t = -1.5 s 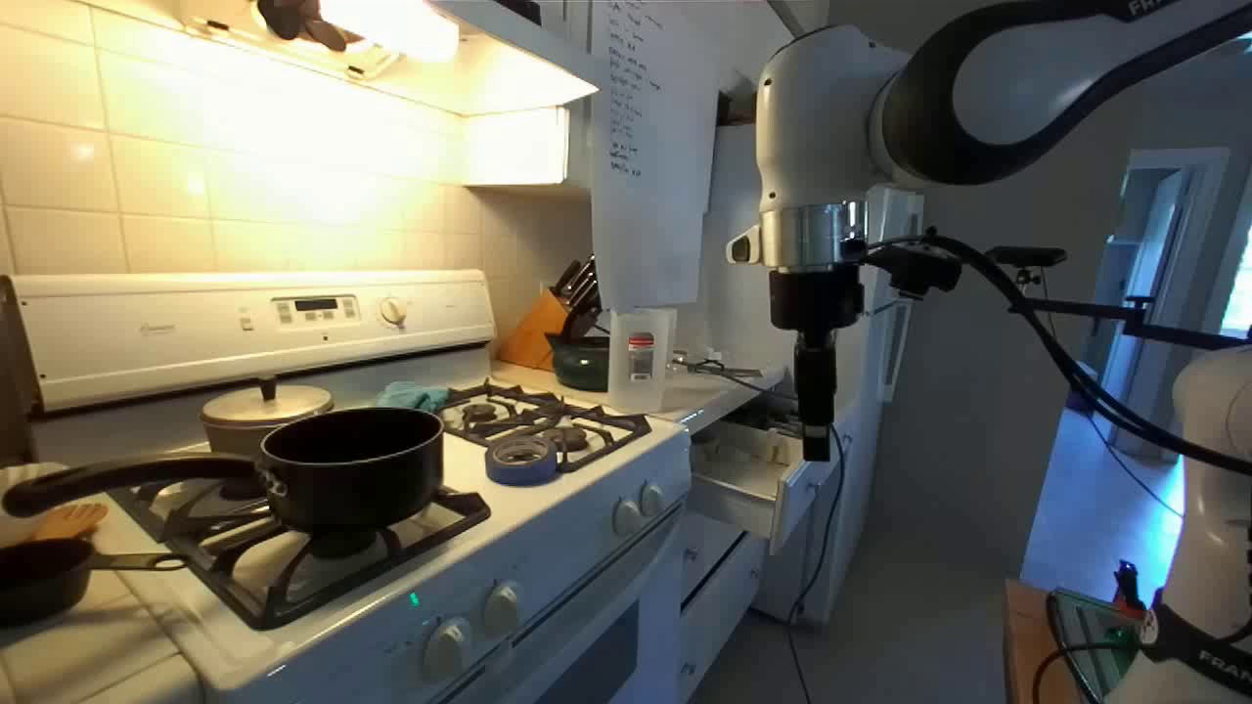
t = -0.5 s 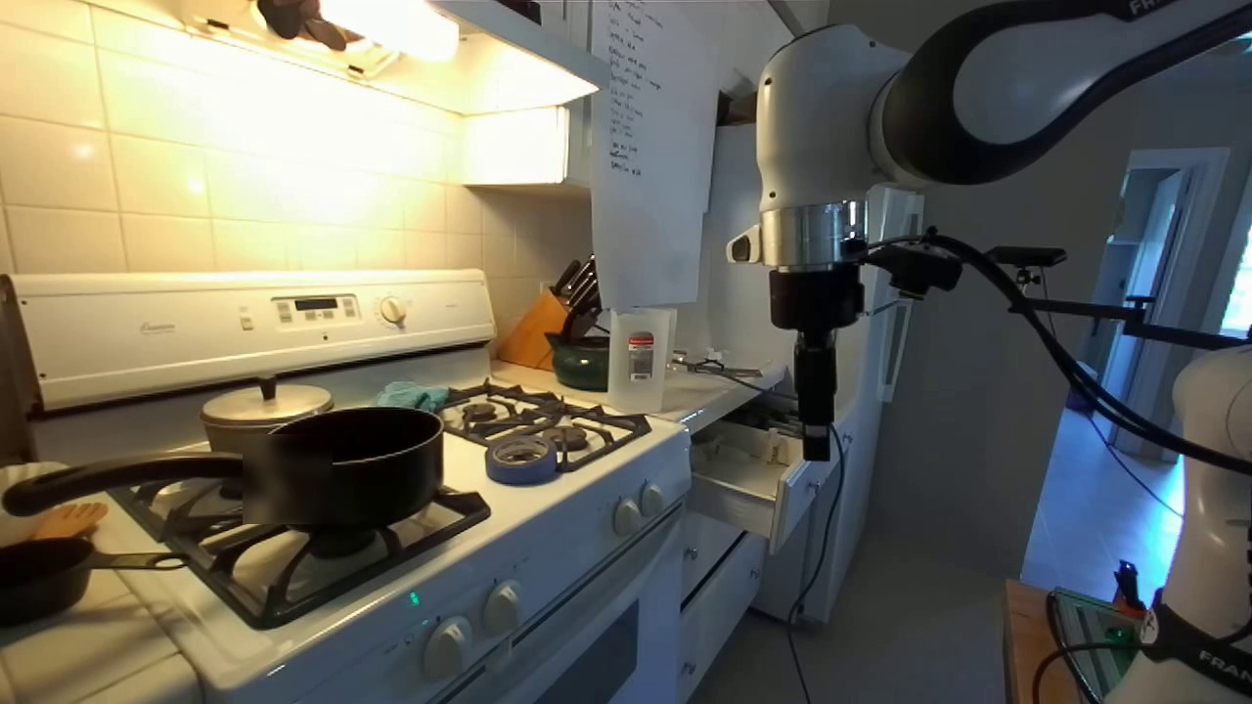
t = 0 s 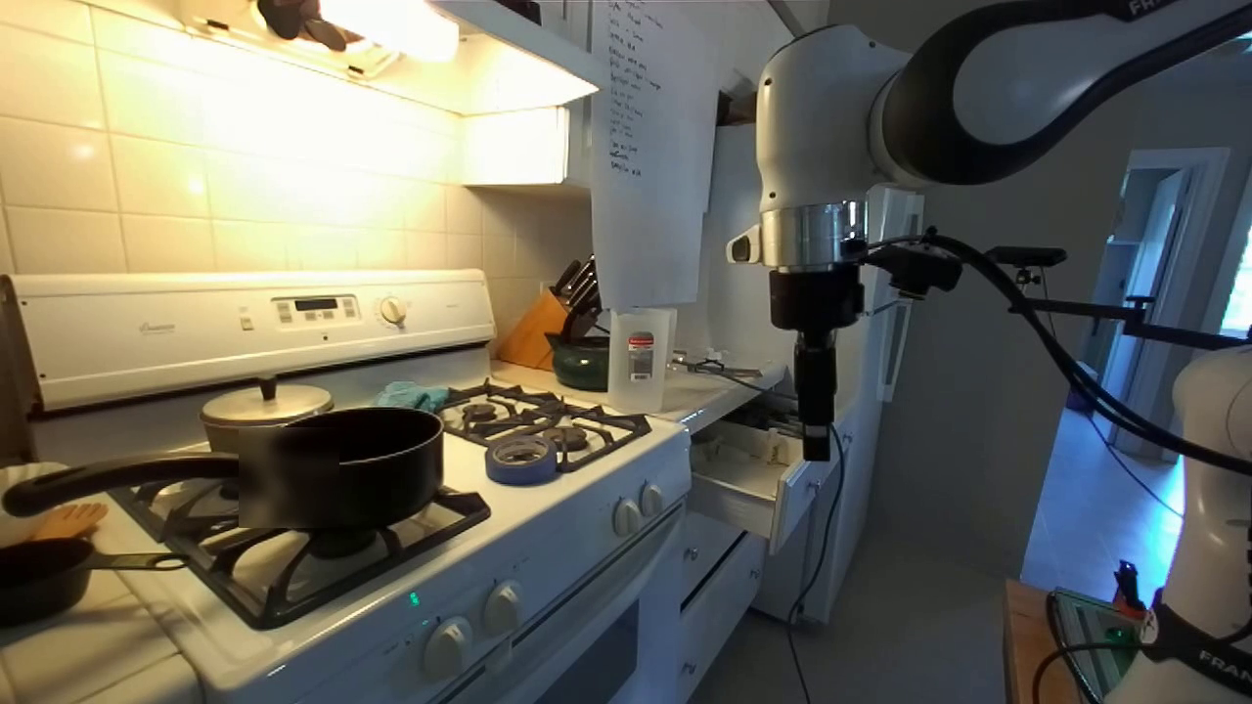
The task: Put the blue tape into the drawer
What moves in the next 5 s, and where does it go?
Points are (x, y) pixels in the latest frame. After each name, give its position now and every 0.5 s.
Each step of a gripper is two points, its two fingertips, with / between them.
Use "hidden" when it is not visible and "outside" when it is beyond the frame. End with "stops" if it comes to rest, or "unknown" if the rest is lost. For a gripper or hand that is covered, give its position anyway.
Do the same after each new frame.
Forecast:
gripper: (814, 421)/(814, 456) (811, 419)/(808, 454) (739, 406)/(701, 422) (672, 392)/(614, 386) (646, 382)/(587, 369) (647, 380)/(588, 364) (649, 375)/(596, 349) (642, 401)/(594, 379) (611, 433)/(563, 413) (589, 445)/(539, 426) (586, 458)/(536, 440)

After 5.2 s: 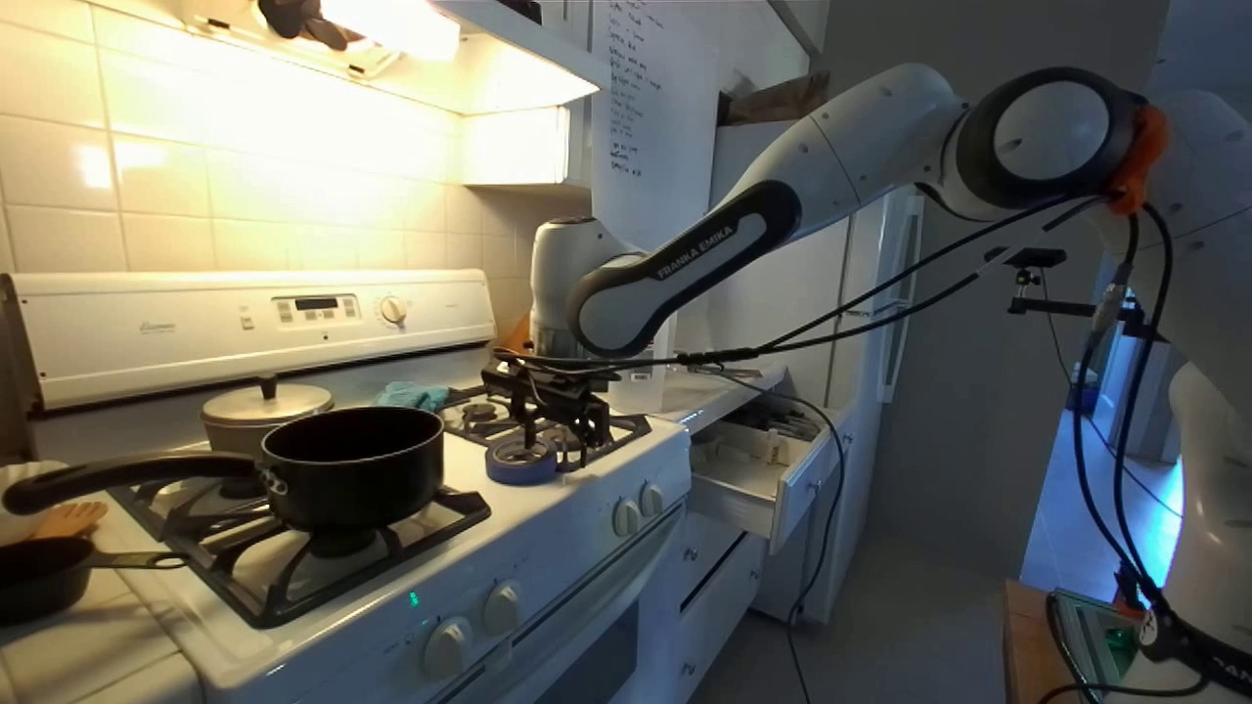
blue tape roll: (520, 460) (514, 448) (508, 437) (508, 424) (577, 394) (647, 364) (706, 342) (736, 341) (760, 349) (769, 374) (770, 386)
gripper: (584, 463)/(534, 447) (567, 475)/(532, 464) (548, 471)/(537, 468) (540, 439)/(529, 434) (634, 369)/(622, 367) (728, 344)/(716, 344) (733, 347)/(721, 347) (765, 339)/(755, 341) (789, 350)/(780, 352) (803, 381)/(794, 382) (804, 384)/(795, 384)

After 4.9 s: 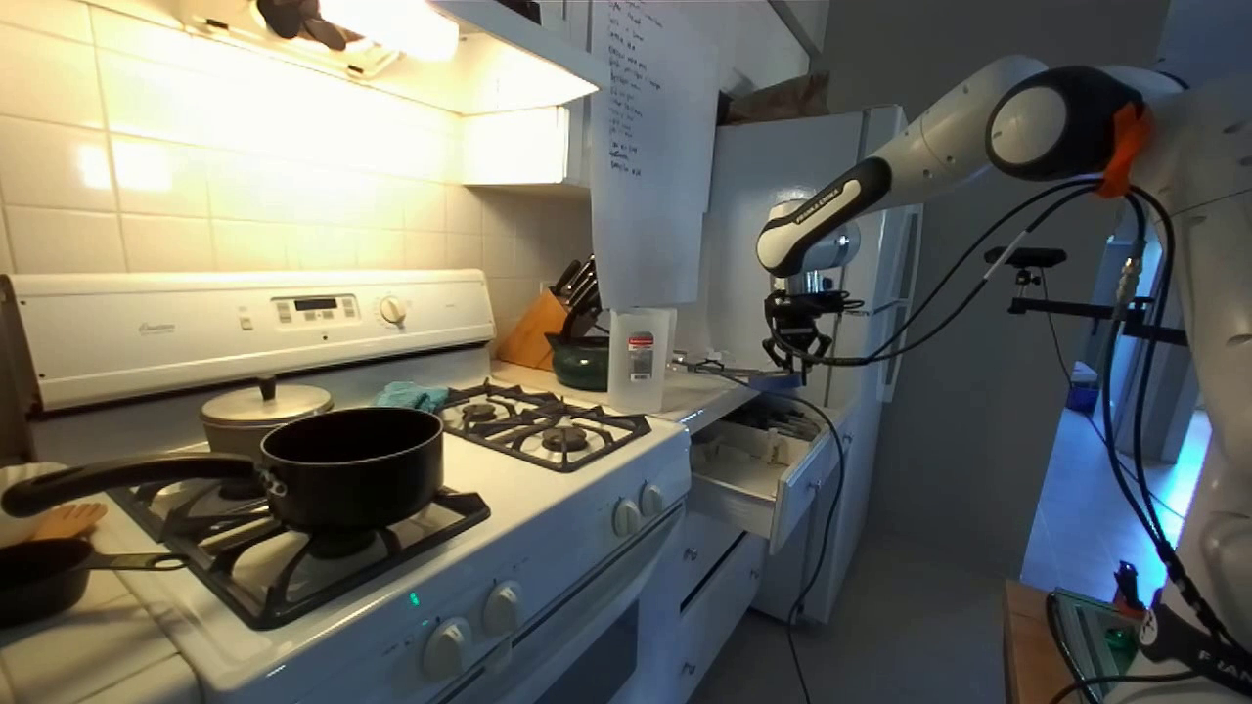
blue tape roll: (773, 379) (762, 404) (751, 428) (749, 435) (749, 452) (750, 460) stops
gripper: (804, 383)/(795, 384) (800, 406)/(791, 407) (779, 435)/(771, 434) (779, 443)/(771, 441) (783, 456)/(776, 454) (779, 470)/(772, 467) (775, 470)/(761, 466) (795, 444)/(763, 437) (843, 386)/(802, 390) (876, 382)/(836, 390) (890, 396)/(857, 407)

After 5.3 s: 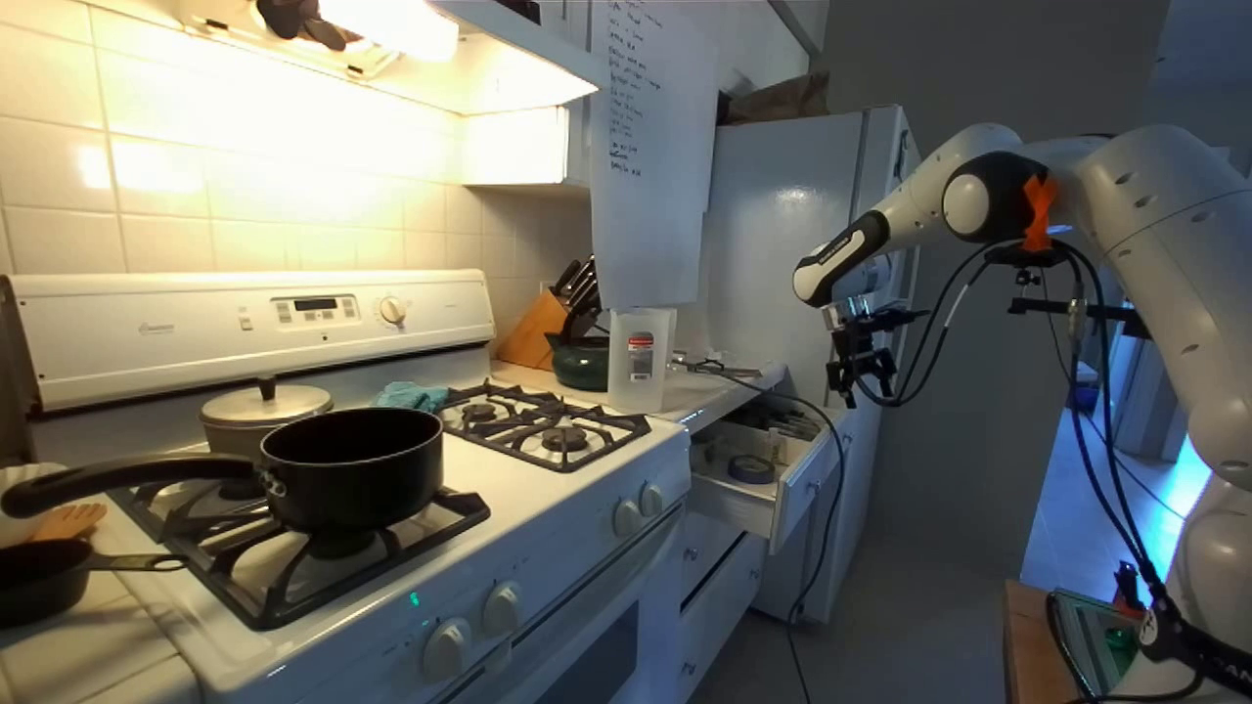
blue tape roll: (751, 469) (751, 469) (751, 469) (751, 469) (751, 469) (751, 469) (751, 469) (735, 465) (713, 460) (698, 456) hidden
white drawer: (761, 471) (761, 471) (761, 471) (761, 471) (761, 471) (761, 471) (761, 471) (748, 466) (734, 460) (722, 454) (711, 448)
gripper: (889, 395)/(855, 406) (891, 414)/(861, 428) (875, 438)/(853, 457) (855, 446)/(844, 465) (850, 446)/(848, 465) (843, 442)/(831, 459) (833, 444)/(821, 460) (815, 440)/(804, 456) (796, 439)/(784, 454) (789, 434)/(775, 449) (752, 427)/(738, 443)

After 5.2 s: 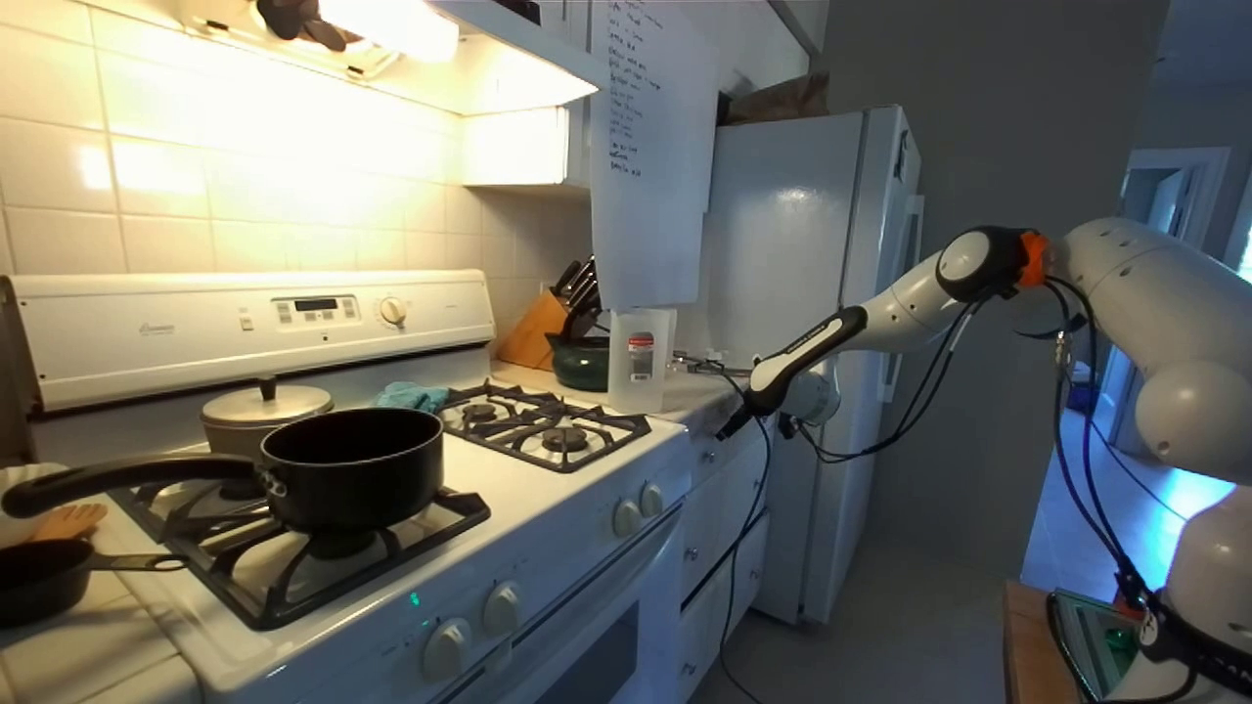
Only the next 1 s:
gripper: (734, 422)/(719, 438) (762, 420)/(748, 437) (794, 401)/(782, 413)

